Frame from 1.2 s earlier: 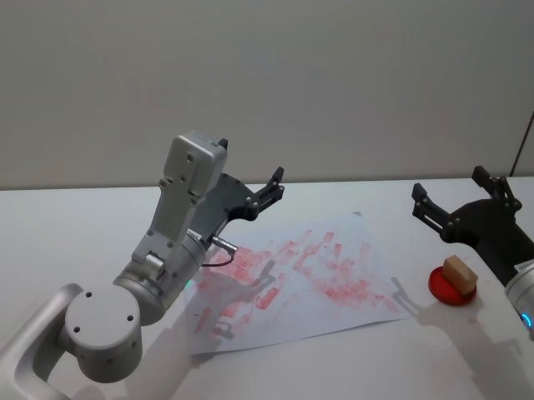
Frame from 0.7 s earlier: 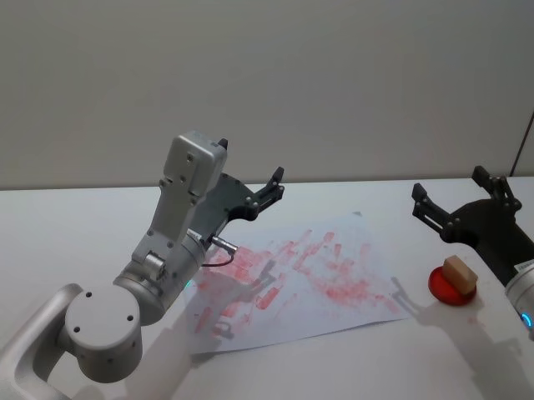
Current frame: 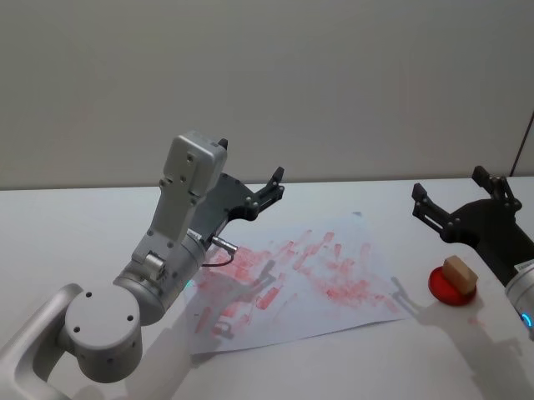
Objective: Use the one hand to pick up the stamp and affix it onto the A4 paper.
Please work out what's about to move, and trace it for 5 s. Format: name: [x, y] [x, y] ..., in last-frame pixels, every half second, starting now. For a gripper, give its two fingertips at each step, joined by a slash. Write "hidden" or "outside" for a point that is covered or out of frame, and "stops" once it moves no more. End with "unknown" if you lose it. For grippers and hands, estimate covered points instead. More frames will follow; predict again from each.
wooden block stamp: [460, 275] [460, 275] [460, 275] [460, 275] [460, 275] [460, 275] [460, 273] [457, 266] [447, 253] [408, 220] [366, 237]
robot's right gripper: [417, 191]/[473, 174] [432, 200]/[489, 184] [439, 234]/[496, 221] [437, 265]/[491, 253] [442, 280]/[496, 268] [438, 275]/[486, 263] [446, 270]/[472, 263] [453, 268]/[465, 265] [442, 248]/[453, 244] [398, 217]/[410, 212] [354, 234]/[364, 228]

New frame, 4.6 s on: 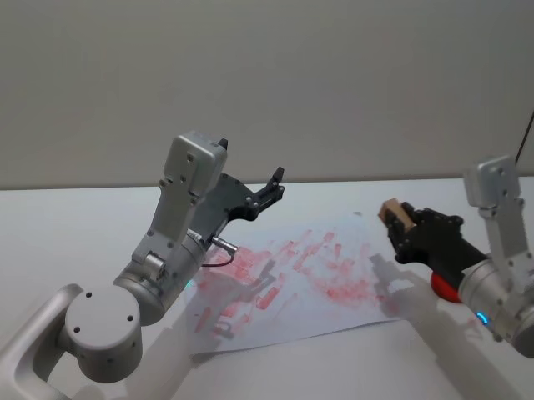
wooden block stamp: [397, 217] [358, 242] [355, 253] [352, 263] [353, 263] [377, 229] [428, 243] [459, 254] [470, 262] [469, 265] [470, 269]
robot's right gripper: [388, 216]/[399, 211] [350, 242]/[360, 236] [345, 272]/[355, 266] [342, 275]/[351, 270] [341, 260]/[351, 255] [368, 221]/[379, 216] [424, 246]/[436, 243] [456, 254]/[467, 251] [464, 261]/[476, 257] [459, 262]/[471, 259] [446, 266]/[480, 255]

